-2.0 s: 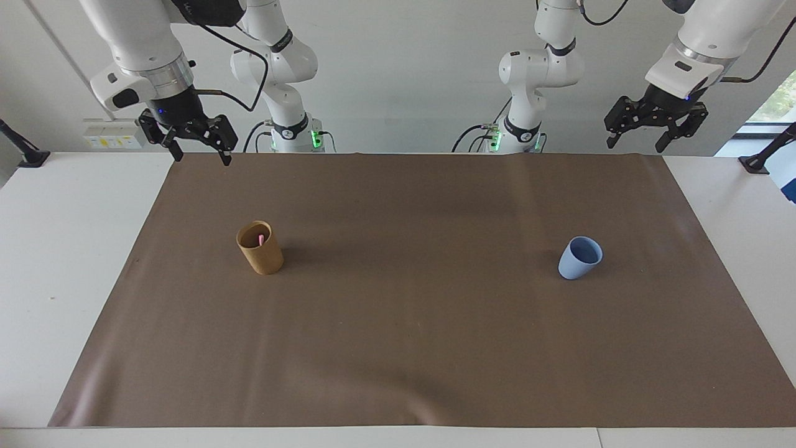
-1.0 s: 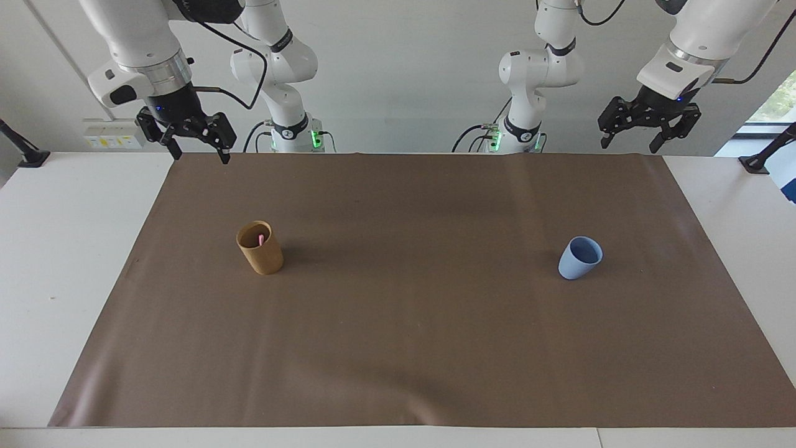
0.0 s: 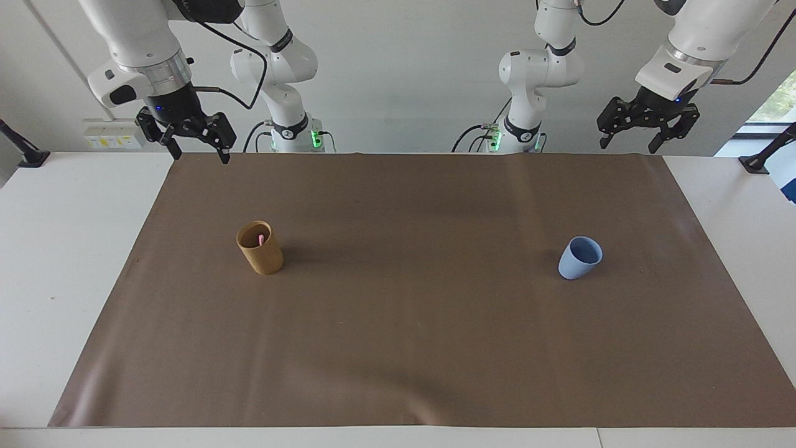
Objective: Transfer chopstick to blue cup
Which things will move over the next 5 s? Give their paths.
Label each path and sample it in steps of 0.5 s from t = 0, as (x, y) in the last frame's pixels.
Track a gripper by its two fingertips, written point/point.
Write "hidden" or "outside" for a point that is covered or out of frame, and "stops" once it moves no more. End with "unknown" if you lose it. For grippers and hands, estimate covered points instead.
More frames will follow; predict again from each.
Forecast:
blue cup: (580, 258) (580, 258) (580, 258) (580, 258) (580, 258) (580, 258) (578, 257) (552, 255) (483, 249) (447, 239) (438, 236)
robot's left gripper: (606, 145)/(652, 149) (606, 148)/(651, 152) (603, 180)/(648, 184) (610, 229)/(650, 229) (593, 254)/(628, 255) (583, 263)/(606, 264) (588, 262)/(590, 262) (559, 261)/(561, 261) (493, 253)/(494, 253) (451, 240)/(452, 240) (439, 238)/(441, 238)
robot's right gripper: (180, 156)/(225, 160) (179, 156)/(224, 160) (180, 157)/(226, 160) (180, 157)/(226, 160) (182, 168)/(229, 167) (205, 193)/(253, 184) (218, 206)/(264, 193) (218, 211)/(264, 195) (228, 233)/(270, 213) (245, 250)/(282, 228) (248, 258)/(281, 236)

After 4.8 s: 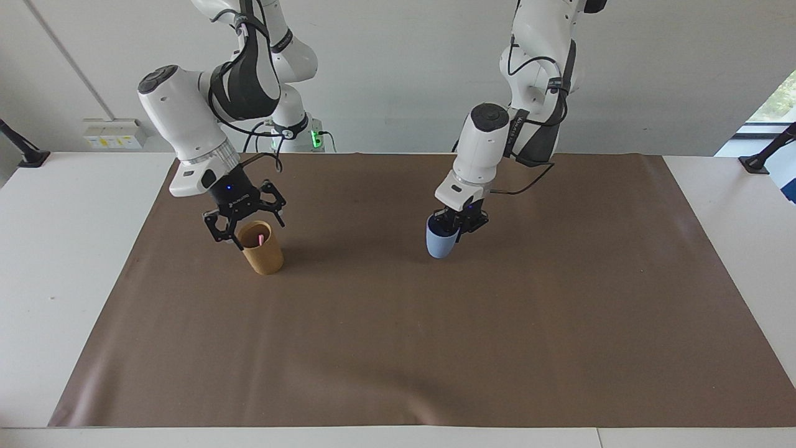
pink chopstick: (262, 249) (262, 249) (262, 249) (262, 249) (262, 248) (258, 232) (254, 214) (265, 194) (313, 192) (359, 203) (391, 221)
robot's left gripper: (442, 238)/(444, 238) (431, 237)/(448, 238) (443, 234)/(478, 235) (534, 208)/(575, 212) (607, 166)/(653, 168) (614, 155)/(659, 158) stops
robot's right gripper: (246, 256)/(282, 233) (257, 257)/(278, 242) (258, 256)/(274, 245) (260, 255)/(270, 248) (265, 252)/(268, 250) (265, 242)/(268, 240) (250, 221)/(253, 220) (271, 208)/(274, 207) (306, 203)/(309, 202) (353, 212)/(356, 212) (385, 233)/(388, 234)

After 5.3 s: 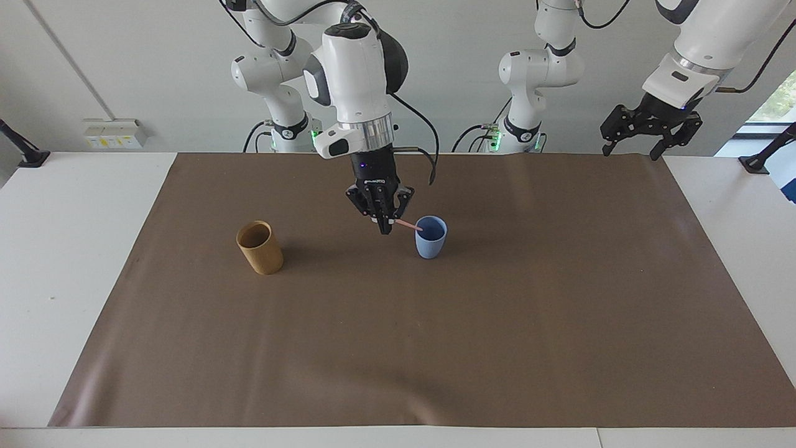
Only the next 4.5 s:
pink chopstick: (398, 223) (409, 225) (417, 228) (425, 234) (428, 241) stops
robot's right gripper: (386, 233)/(389, 233) (399, 232)/(403, 232) (411, 238)/(414, 239) (413, 236)/(422, 236) (396, 230)/(432, 232) (319, 218)/(363, 221) (251, 188)/(295, 191) (204, 166)/(248, 170) (194, 149)/(237, 154) (192, 148)/(235, 152)

